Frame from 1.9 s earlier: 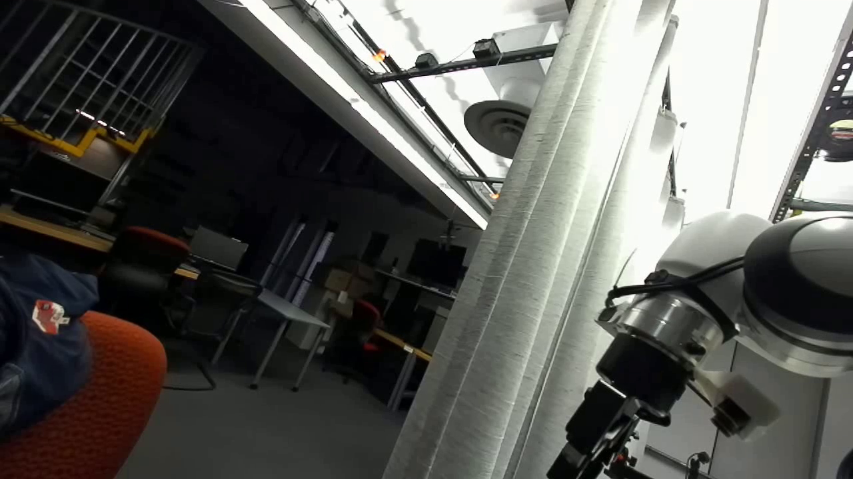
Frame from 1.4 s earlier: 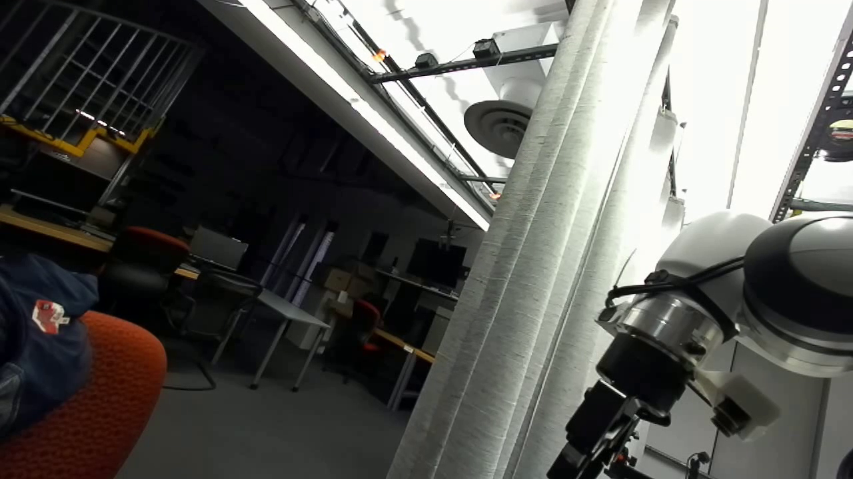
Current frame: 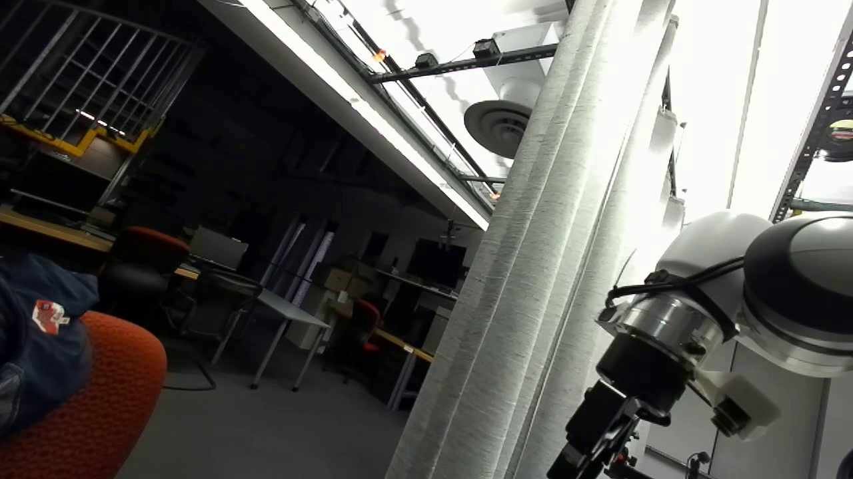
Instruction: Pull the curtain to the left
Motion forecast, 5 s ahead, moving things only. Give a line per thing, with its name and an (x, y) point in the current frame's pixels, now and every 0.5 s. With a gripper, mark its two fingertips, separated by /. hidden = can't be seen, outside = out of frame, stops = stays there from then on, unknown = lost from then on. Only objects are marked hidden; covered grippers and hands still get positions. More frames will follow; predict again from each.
gripper: outside outside outside outside outside outside (572, 473)/(552, 470) (543, 440)/(514, 432) (547, 412)/(514, 400) (541, 363)/(509, 345) (535, 351)/(502, 330)

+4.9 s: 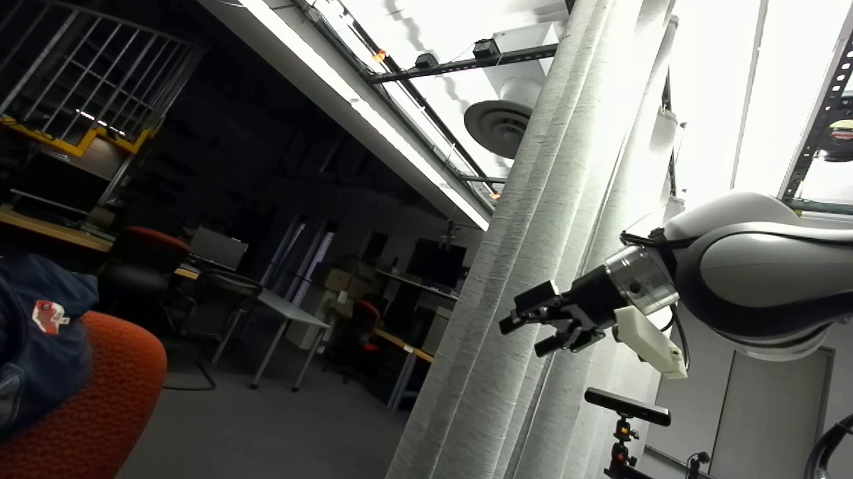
light grey curtain: (549, 253) (549, 253) (549, 253) (549, 253) (538, 257) (527, 262) (525, 262) (522, 262) (512, 261) (482, 256) (447, 251)
gripper: (535, 351)/(502, 331) (535, 351)/(502, 331) (542, 341)/(507, 315) (548, 328)/(511, 300) (507, 298)/(475, 273) (480, 281)/(451, 255) (475, 270)/(456, 253) (466, 263)/(463, 260) (444, 254)/(443, 253) (378, 191)/(377, 190) (305, 99)/(304, 98)

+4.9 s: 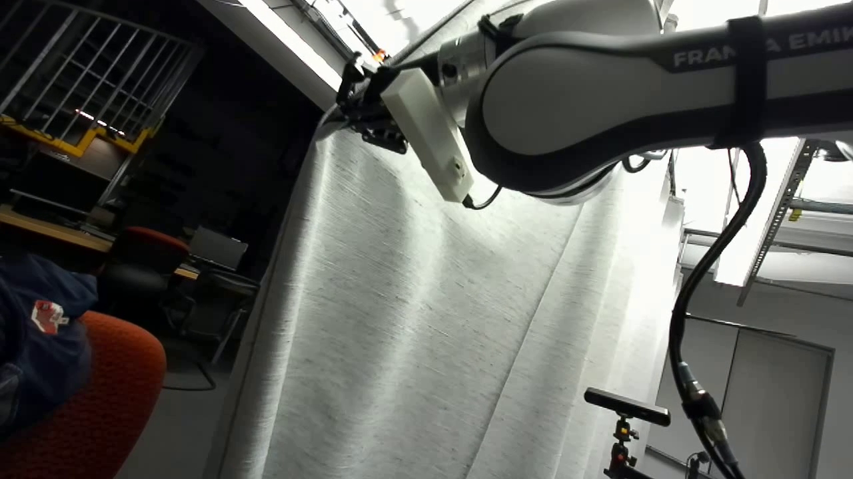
light grey curtain: (460, 253) (412, 246) (365, 240) (333, 236) stops
gripper: (327, 123)/(326, 122) (224, 19)/(223, 18) outside outside outside stops

